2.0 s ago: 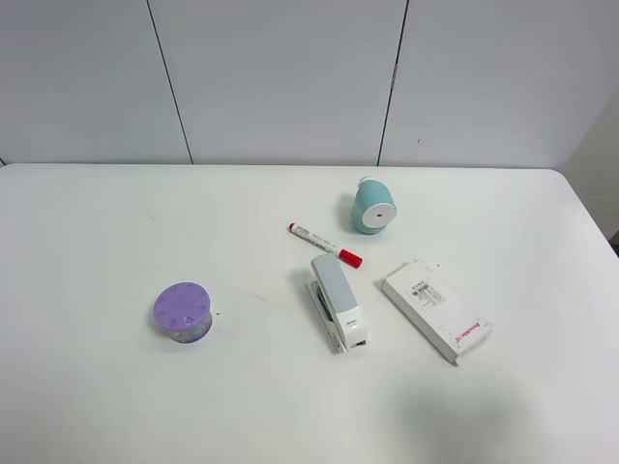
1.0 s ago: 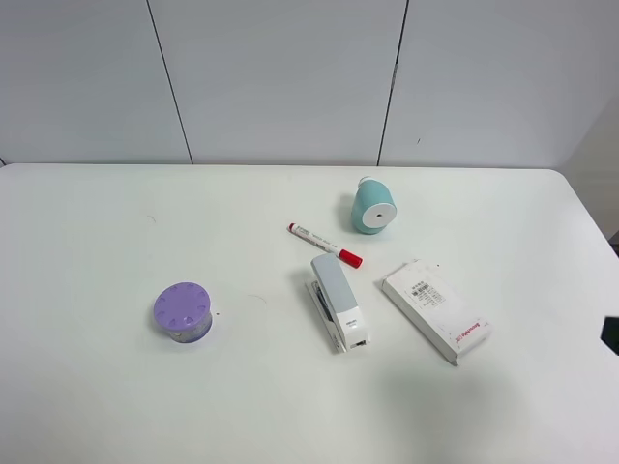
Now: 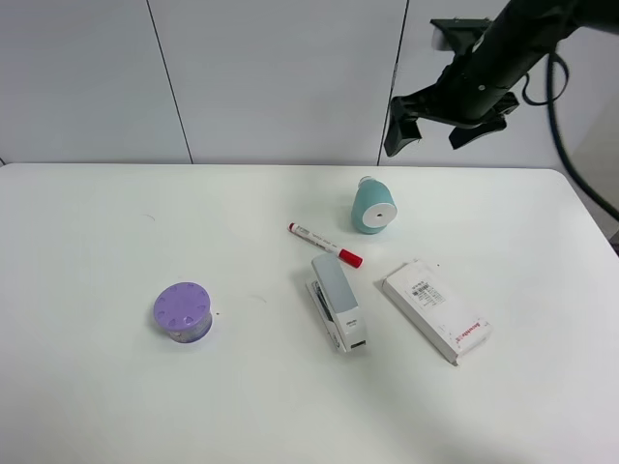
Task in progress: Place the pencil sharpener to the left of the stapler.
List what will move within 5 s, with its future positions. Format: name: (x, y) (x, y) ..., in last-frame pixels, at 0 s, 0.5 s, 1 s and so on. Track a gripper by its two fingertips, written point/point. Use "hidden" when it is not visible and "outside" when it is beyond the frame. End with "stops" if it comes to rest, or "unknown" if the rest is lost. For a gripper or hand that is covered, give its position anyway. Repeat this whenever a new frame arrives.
teal pencil sharpener: (373, 206) (373, 206) (373, 206) (373, 206) (373, 206) (373, 206) (373, 206) (371, 204) (358, 190) (302, 184) (279, 229)
black robot gripper: (390, 156)/(454, 148) (365, 183)/(423, 176) (349, 203)/(405, 197) (340, 212)/(396, 206) (339, 217)/(396, 210) (340, 222)/(396, 214) (342, 223)/(394, 215) (348, 218)/(391, 212) (333, 205)/(379, 198) (276, 203)/(324, 192) (252, 250)/(302, 237)

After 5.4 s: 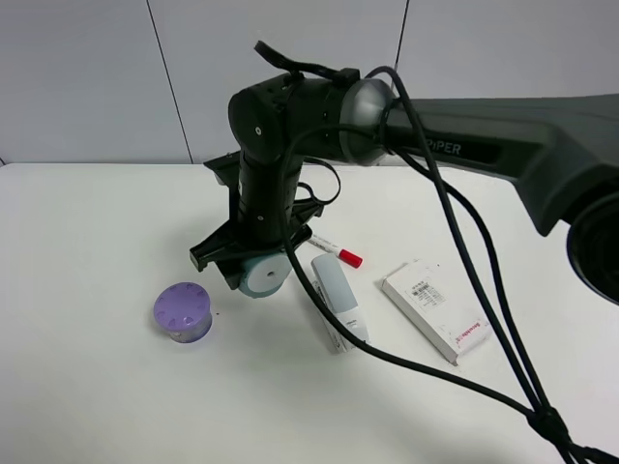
teal pencil sharpener: (260, 265) (271, 284) (281, 303) (289, 319) (290, 327) (292, 331) stops
black robot gripper: (233, 288)/(283, 273) (244, 307)/(293, 291) (255, 327)/(303, 310) (264, 343)/(310, 325) (267, 352)/(311, 332) (269, 359)/(311, 334) (264, 357)/(311, 328) (257, 355)/(311, 320) (202, 275)/(265, 236) (224, 67)/(301, 38) outside

